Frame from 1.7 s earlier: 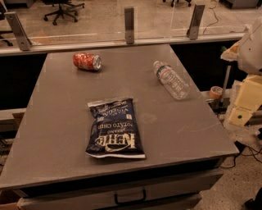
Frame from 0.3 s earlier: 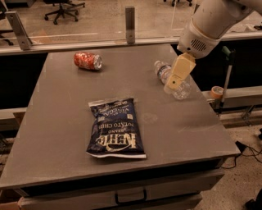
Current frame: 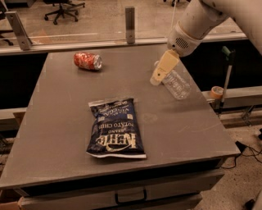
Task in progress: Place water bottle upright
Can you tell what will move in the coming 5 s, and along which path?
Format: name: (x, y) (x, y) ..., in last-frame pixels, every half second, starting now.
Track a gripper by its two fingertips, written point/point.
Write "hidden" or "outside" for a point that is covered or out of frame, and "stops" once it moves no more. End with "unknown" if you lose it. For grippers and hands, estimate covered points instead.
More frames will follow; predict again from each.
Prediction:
clear plastic water bottle: (172, 81) (172, 81) (172, 81) (173, 80) (173, 76) (170, 69) (159, 57) (151, 48) (150, 46) (158, 51) (154, 50)
robot gripper: (154, 82)/(172, 48) (146, 78)/(173, 54) (145, 76)/(178, 63) (153, 77)/(173, 67) (156, 73)/(170, 65) (152, 65)/(164, 57) (141, 53)/(150, 44) (135, 44)/(141, 34) (138, 43)/(142, 30) (148, 47)/(151, 35) (144, 46)/(148, 34)

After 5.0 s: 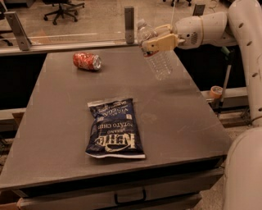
clear plastic water bottle: (154, 50) (168, 49) (177, 52) (182, 56) (183, 58) (184, 59) (184, 61) (184, 62) (185, 64) stops
robot gripper: (144, 46)/(148, 34) (160, 45)/(165, 33) (171, 48)/(175, 35) (177, 54)/(181, 40) (180, 56)/(183, 42) (182, 57)/(185, 43) (182, 58)/(185, 45) (183, 59)/(185, 46) (184, 59)/(186, 47) (189, 67)/(187, 46) (194, 74)/(188, 44)

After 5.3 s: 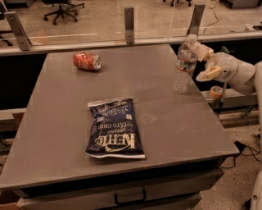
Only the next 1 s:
robot gripper: (197, 78)/(188, 43) (216, 66)/(216, 28) (235, 53)/(243, 12)

